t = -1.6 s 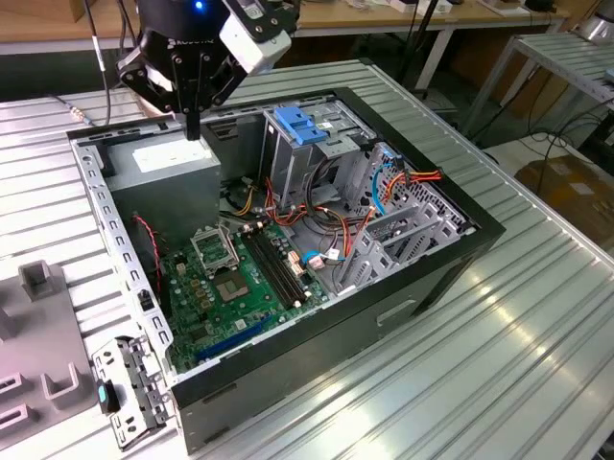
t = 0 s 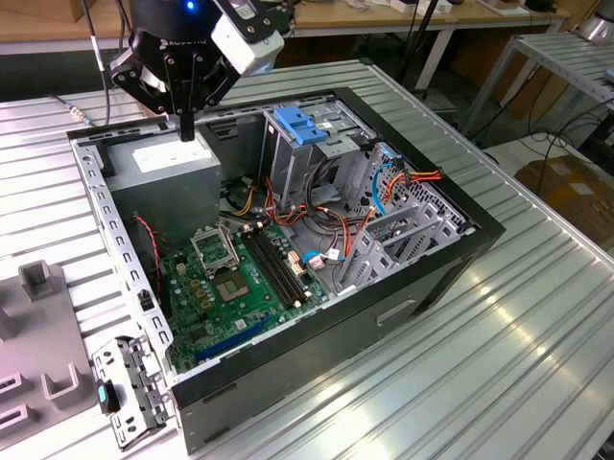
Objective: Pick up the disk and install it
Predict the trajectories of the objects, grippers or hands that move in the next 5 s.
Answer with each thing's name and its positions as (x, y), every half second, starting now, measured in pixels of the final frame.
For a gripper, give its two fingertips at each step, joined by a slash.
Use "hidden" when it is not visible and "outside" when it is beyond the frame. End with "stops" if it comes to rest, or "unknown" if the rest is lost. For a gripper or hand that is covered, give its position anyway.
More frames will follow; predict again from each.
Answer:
gripper: (186, 137)/(185, 137) (184, 138)/(183, 138) (182, 138)/(181, 138) (181, 138)/(180, 138) (179, 139)/(178, 139) (177, 139)/(176, 139) (175, 139)/(174, 140) (173, 140)/(172, 140) (171, 140)/(170, 140) stops

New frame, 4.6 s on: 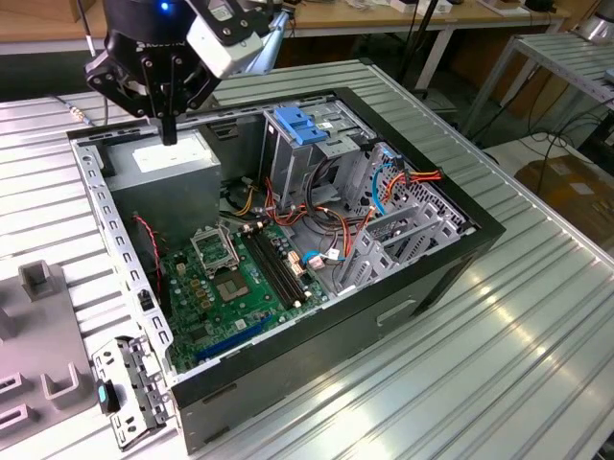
gripper: (169, 141)/(168, 141) (167, 141)/(166, 141) (164, 142)/(164, 142) (162, 142)/(161, 142) (159, 143)/(159, 143) (157, 143)/(156, 143) (154, 144)/(154, 144) (151, 144)/(151, 144) (149, 145)/(149, 145) (145, 145)/(145, 146) (141, 146)/(140, 147)

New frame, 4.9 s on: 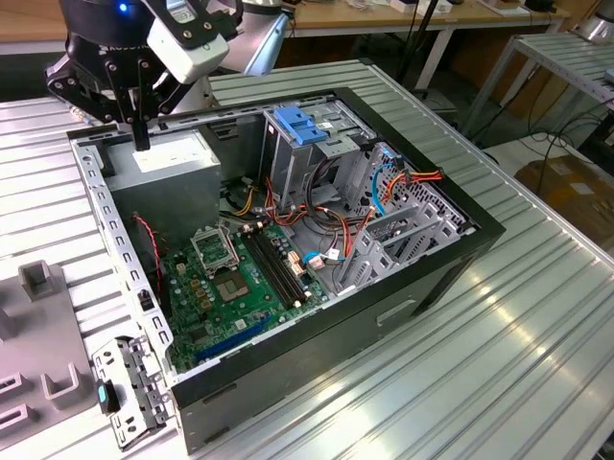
gripper: (142, 146)/(141, 146) (137, 147)/(137, 147) (132, 148)/(132, 148) (126, 149)/(125, 149) (121, 150)/(120, 150) (113, 152)/(113, 152) (108, 153)/(107, 153) (102, 154)/(102, 154) (96, 155)/(95, 155) (88, 157)/(88, 157) (82, 158)/(81, 158)

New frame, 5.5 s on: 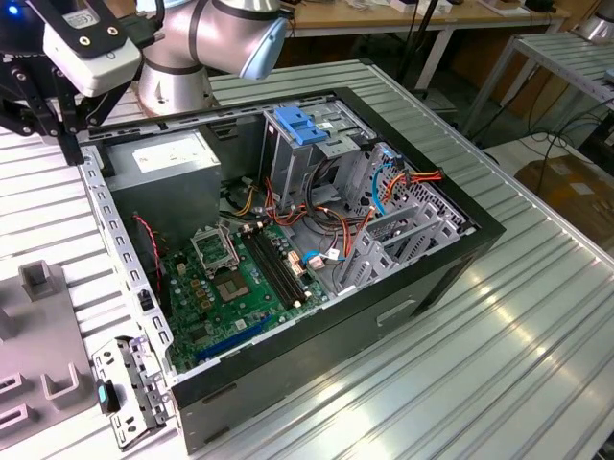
gripper: (75, 159)/(74, 160) (68, 161)/(68, 161) (59, 163)/(59, 163) (53, 164)/(52, 164) (45, 165)/(45, 165) (39, 167)/(38, 167) (33, 168)/(33, 168) (28, 169)/(27, 169) (19, 171)/(18, 171) (11, 172)/(11, 172) outside

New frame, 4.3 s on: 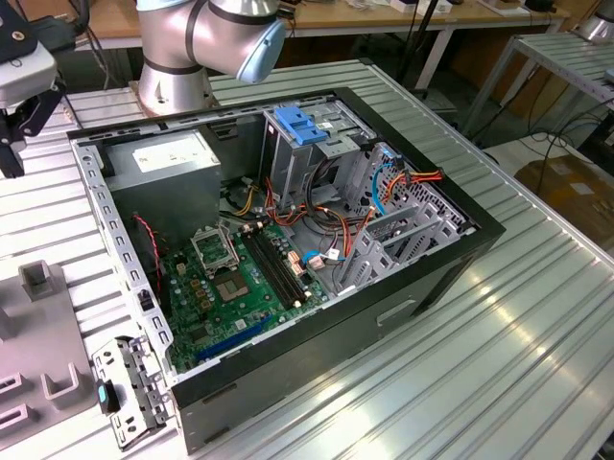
gripper: (15, 172)/(14, 172) (5, 173)/(5, 174) outside outside outside outside outside outside outside outside outside

